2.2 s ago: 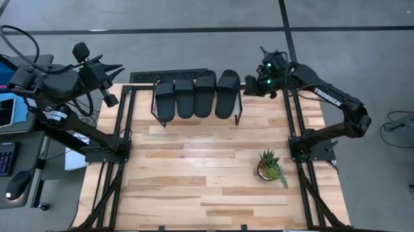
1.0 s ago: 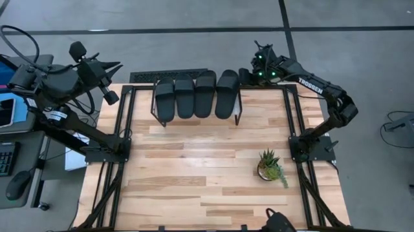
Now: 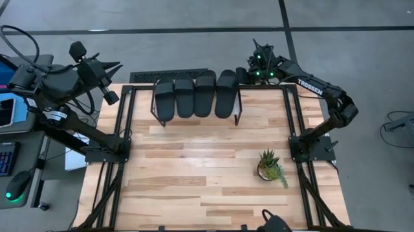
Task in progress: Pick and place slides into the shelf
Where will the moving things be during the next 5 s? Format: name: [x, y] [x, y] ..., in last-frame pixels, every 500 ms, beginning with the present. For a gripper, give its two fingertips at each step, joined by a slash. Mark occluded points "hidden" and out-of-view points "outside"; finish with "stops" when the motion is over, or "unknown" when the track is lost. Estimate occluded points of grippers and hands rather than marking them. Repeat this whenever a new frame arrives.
black slide sandal: [165, 100] [165, 100] [165, 100] [160, 100] [156, 101] stops
black slide sandal: [184, 96] [184, 96] [184, 96] [180, 96] [175, 97] stops
black slide sandal: [204, 94] [204, 94] [204, 94] [199, 95] [195, 96] stops
black slide sandal: [226, 94] [226, 94] [225, 94] [222, 95] [218, 97] stops
black-framed shoe shelf: [197, 102] [197, 102] [196, 102] [192, 103] [187, 103] stops
robot's right gripper: [235, 82]/[235, 82] [240, 81]/[240, 81] [241, 82]/[241, 82] [230, 77]/[230, 77] [227, 83]/[227, 83] [230, 81]/[230, 81] [229, 88]/[229, 88] [200, 113]/[200, 113] [181, 122]/[181, 122] [185, 122]/[185, 122] [195, 119]/[195, 119]

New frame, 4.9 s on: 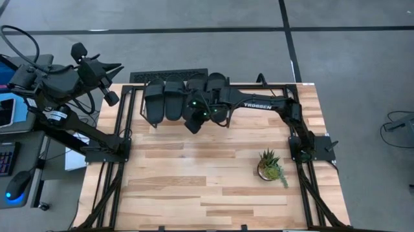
robot's right gripper: [194, 120]/[194, 120] [199, 114]/[199, 114] [195, 97]/[195, 97] [197, 94]/[197, 94] [198, 98]/[198, 98] [204, 100]/[204, 100] [200, 99]/[200, 99] [202, 91]/[202, 91] [208, 91]/[208, 91] [206, 87]/[206, 87] [230, 82]/[230, 82]

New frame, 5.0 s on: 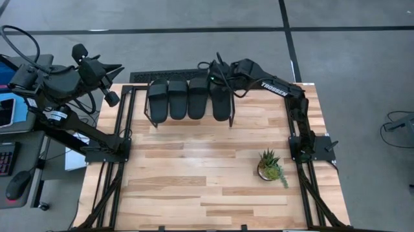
black slide sandal: [178, 97] [178, 97] [178, 97] [178, 97] [178, 97] [178, 97] [178, 97] [177, 97] [176, 97] [172, 96] [170, 96]
black slide sandal: [221, 97] [221, 97] [221, 97] [221, 97] [221, 97] [220, 97] [220, 97] [219, 97] [218, 97] [214, 97] [211, 97]
black-framed shoe shelf: [190, 103] [190, 103] [190, 103] [190, 103] [190, 103] [190, 103] [189, 103] [189, 103] [188, 103] [184, 102] [181, 102]
robot's right gripper: [230, 82]/[230, 82] [231, 83]/[231, 83] [240, 77]/[240, 77] [235, 88]/[235, 88] [232, 91]/[232, 91] [232, 93]/[232, 93] [231, 93]/[231, 93] [227, 94]/[227, 94] [233, 92]/[233, 92] [226, 95]/[226, 95] [221, 92]/[221, 92]

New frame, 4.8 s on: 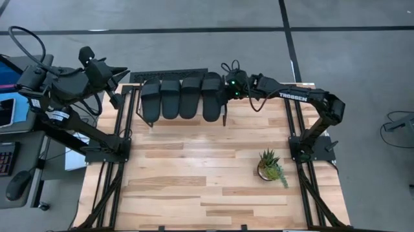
robot's left gripper: [128, 69]/[129, 70] [128, 70]/[129, 71] [128, 70]/[129, 71] [128, 70]/[129, 71] [128, 70]/[129, 71] [119, 70]/[120, 72] [129, 103]/[129, 104] [129, 112]/[129, 113] [144, 119]/[144, 120] [156, 130]/[156, 131] [159, 138]/[159, 139]
robot's right gripper: [223, 93]/[223, 93] [220, 94]/[220, 94] [221, 91]/[221, 91] [216, 86]/[216, 86] [218, 89]/[218, 89] [220, 72]/[220, 72] [241, 91]/[241, 91] [264, 102]/[264, 102] [264, 115]/[264, 115] [262, 118]/[262, 118] [262, 118]/[262, 118]

